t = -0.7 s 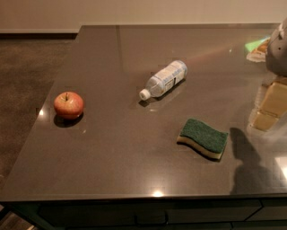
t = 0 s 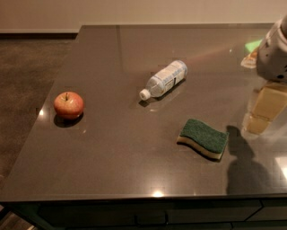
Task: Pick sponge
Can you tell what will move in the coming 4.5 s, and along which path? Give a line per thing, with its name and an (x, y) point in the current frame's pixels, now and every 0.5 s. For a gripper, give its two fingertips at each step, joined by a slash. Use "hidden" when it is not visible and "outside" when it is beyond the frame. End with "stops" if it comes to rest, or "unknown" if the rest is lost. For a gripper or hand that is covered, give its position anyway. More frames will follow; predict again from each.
green and yellow sponge: (203, 139) (203, 139) (203, 139) (203, 139) (202, 138) (202, 137) (202, 127) (201, 110) (200, 92) (199, 82)
robot gripper: (248, 135)/(243, 64) (233, 149)/(229, 80) (219, 163)/(217, 96) (211, 170)/(210, 106) (207, 166)/(207, 114) (204, 156)/(204, 121) (203, 142)/(203, 113) (203, 124)/(202, 95) (201, 107)/(200, 77) (200, 97)/(200, 68)

